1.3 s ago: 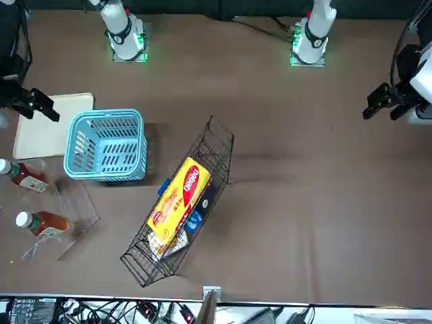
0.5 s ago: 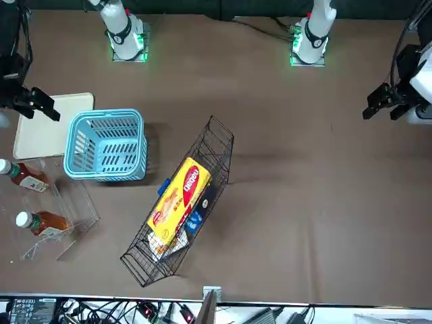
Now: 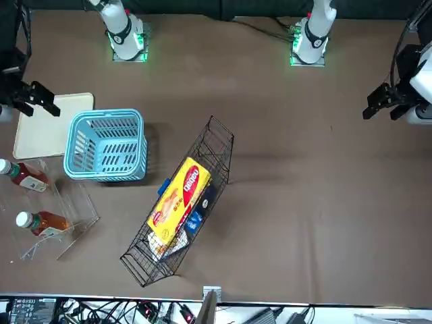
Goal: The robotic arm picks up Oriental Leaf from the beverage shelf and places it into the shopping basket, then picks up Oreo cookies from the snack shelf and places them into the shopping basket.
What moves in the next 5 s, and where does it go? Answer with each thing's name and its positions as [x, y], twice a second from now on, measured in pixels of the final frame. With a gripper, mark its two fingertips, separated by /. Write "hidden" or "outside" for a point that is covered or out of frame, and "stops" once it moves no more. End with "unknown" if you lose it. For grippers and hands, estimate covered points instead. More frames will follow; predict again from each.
left gripper: [59, 115]/[32, 115] [56, 113]/[28, 114] [52, 111]/[24, 113] [48, 109]/[20, 113] outside outside outside outside [10, 162]/[0, 175] [16, 164]/[0, 178] [23, 165]/[0, 180]

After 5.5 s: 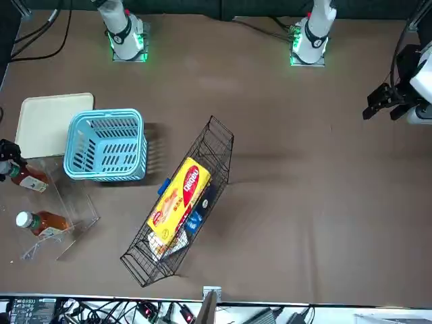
tea bottle with white cap: [25, 176] [25, 176] [25, 176] [25, 176] [25, 177] [17, 170] [18, 153] [26, 133] [40, 119] [60, 118] [74, 132]
left gripper: [26, 165]/[3, 180] [27, 165]/[4, 180] [26, 167]/[6, 180] [25, 168]/[7, 179] [24, 168]/[8, 179] [14, 160]/[3, 171] [15, 143]/[2, 153] [23, 122]/[5, 131] [39, 109]/[19, 116] [60, 109]/[41, 115] [74, 125]/[57, 129]

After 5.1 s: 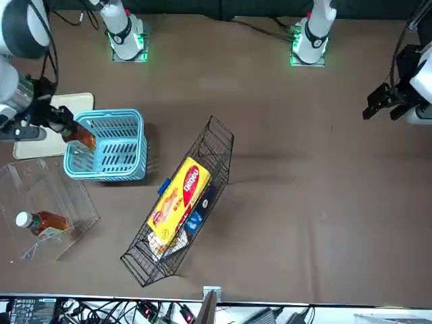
tea bottle with white cap: [76, 134] [91, 145] [98, 148] [102, 150] stops
left gripper: [76, 128]/[59, 132] [93, 139]/[77, 142] [100, 143]/[84, 146] [103, 145]/[87, 148] [104, 146]/[83, 148] [94, 140]/[70, 142] [83, 129]/[58, 131] [81, 120]/[55, 122] [86, 114]/[59, 122] [100, 115]/[77, 132] [108, 114]/[89, 140]

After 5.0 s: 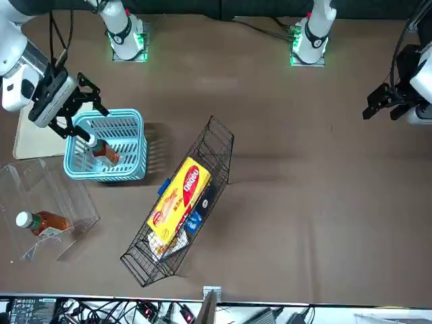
left gripper: [108, 114]/[89, 140] [116, 124]/[99, 151] [132, 136]/[115, 163] [149, 148]/[133, 174] [154, 161]/[139, 186] [163, 168]/[148, 195] [168, 171]/[153, 197] [170, 174]/[156, 199] [172, 176]/[158, 201] [173, 179]/[160, 203] [173, 182]/[161, 205]

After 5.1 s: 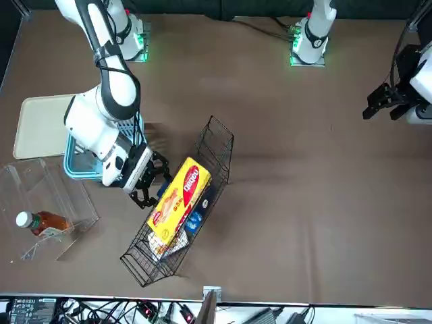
blue Oreo cookie box: [180, 205] [180, 205] [180, 205] [180, 205] [180, 206] [177, 205] [173, 205] [172, 204] [161, 192] [141, 173] [115, 155]
left gripper: [173, 182]/[161, 205] [173, 185]/[161, 205] [172, 187]/[161, 204] [171, 188]/[161, 203] [171, 189]/[160, 203] [169, 187]/[158, 204] [167, 185]/[155, 205] [167, 184]/[155, 204] [158, 171]/[144, 193] [137, 153]/[122, 174] [110, 136]/[96, 157]

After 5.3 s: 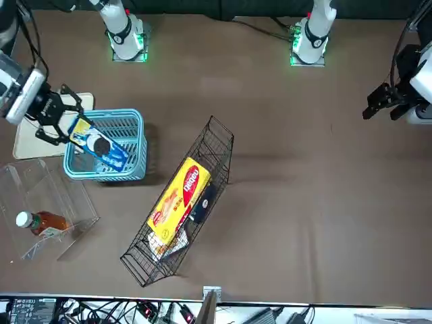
blue Oreo cookie box: [99, 143] [86, 133] [80, 123] [88, 113] [96, 112] [102, 121] [113, 138] [118, 145] [121, 150] stops
left gripper: [92, 124]/[79, 146] [81, 115]/[66, 134] [77, 108]/[61, 122] [89, 102]/[71, 111] [98, 104]/[79, 109] [106, 114]/[87, 118] [117, 132]/[99, 135] [124, 140]/[106, 143] [129, 146]/[110, 149] [129, 147]/[108, 150] [128, 148]/[105, 151]

